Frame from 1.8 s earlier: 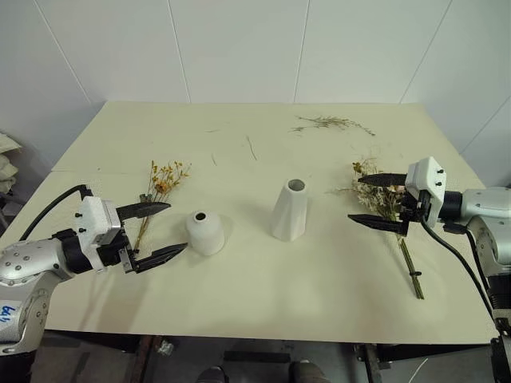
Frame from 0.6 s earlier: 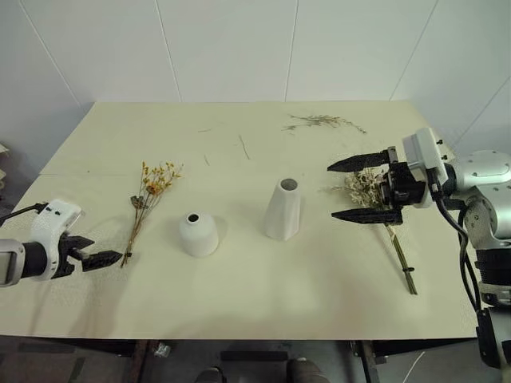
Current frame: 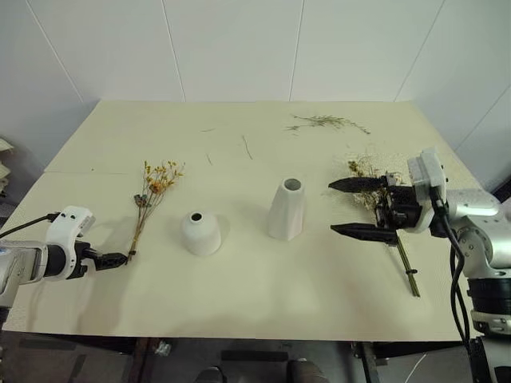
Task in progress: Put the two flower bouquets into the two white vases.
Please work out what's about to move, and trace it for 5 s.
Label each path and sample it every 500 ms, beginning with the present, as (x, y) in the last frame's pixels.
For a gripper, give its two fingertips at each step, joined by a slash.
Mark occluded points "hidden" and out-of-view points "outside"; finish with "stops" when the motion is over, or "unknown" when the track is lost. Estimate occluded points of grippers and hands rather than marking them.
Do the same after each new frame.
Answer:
yellow flower bouquet: (152, 197) (153, 196) (153, 196) (157, 195) (153, 196) (147, 201) (145, 167) (113, 72) (139, 62) (159, 87) (156, 95)
left gripper: (111, 255)/(128, 258) (124, 245)/(137, 249) (137, 229)/(148, 234) (152, 218)/(159, 224) (144, 222)/(149, 227) (131, 230)/(135, 234) (134, 206)/(138, 210) (130, 141)/(133, 144) (174, 139)/(177, 143) (189, 167)/(192, 170) (190, 170)/(193, 173)
right gripper: (328, 186)/(330, 227) (326, 195)/(328, 235) (323, 198)/(326, 239) (323, 201)/(324, 241) (323, 202)/(324, 241) (324, 201)/(326, 240) (327, 199)/(328, 238) (335, 193)/(335, 232) stops

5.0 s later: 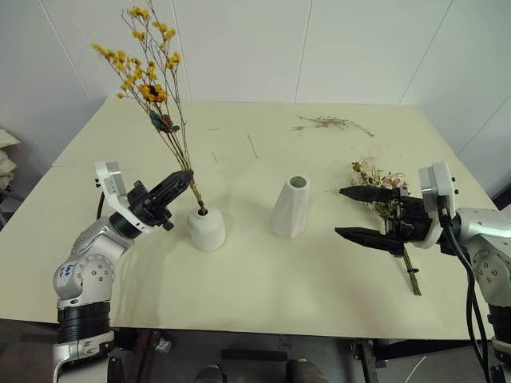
yellow flower bouquet: (156, 95) (152, 87) (153, 84) (164, 99) (174, 119) (177, 137) (180, 156) (177, 156) (171, 156) (169, 156) (164, 156)
pink and white flower bouquet: (385, 207) (385, 207) (385, 207) (385, 207) (385, 207) (385, 207) (385, 207) (384, 207) (381, 203) (376, 201) (359, 122)
left gripper: (190, 170)/(193, 173) (188, 164)/(191, 167) (189, 162)/(193, 165) (194, 172)/(198, 175) (197, 182)/(202, 188) (194, 185)/(203, 197) (190, 188)/(204, 207) (169, 200)/(176, 238) (164, 211)/(168, 257) (159, 216)/(165, 264) (152, 192)/(163, 240)
right gripper: (339, 191)/(335, 229) (339, 191)/(334, 229) (338, 191)/(332, 229) (337, 191)/(331, 228) (336, 191)/(330, 228) (335, 192)/(328, 228) (334, 192)/(327, 228) (382, 193)/(366, 214) (394, 216)/(382, 227) (388, 228)/(381, 235) (353, 175)/(349, 179)

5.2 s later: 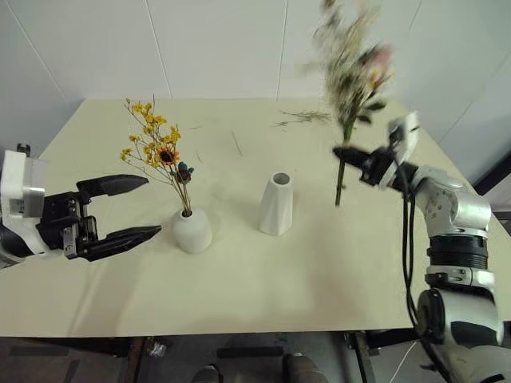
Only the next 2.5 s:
pink and white flower bouquet: (351, 82) (346, 63) (340, 44) (335, 61) (323, 90) (311, 114)
left gripper: (149, 180)/(162, 227) (143, 177)/(161, 220) (137, 174)/(161, 213) (138, 173)/(163, 211) (141, 173)/(166, 210) (143, 173)/(169, 210)
right gripper: (337, 148)/(333, 151) (319, 124)/(314, 128) (301, 101)/(296, 105) (301, 115)/(287, 119) (304, 141)/(275, 146) (309, 161)/(264, 170)

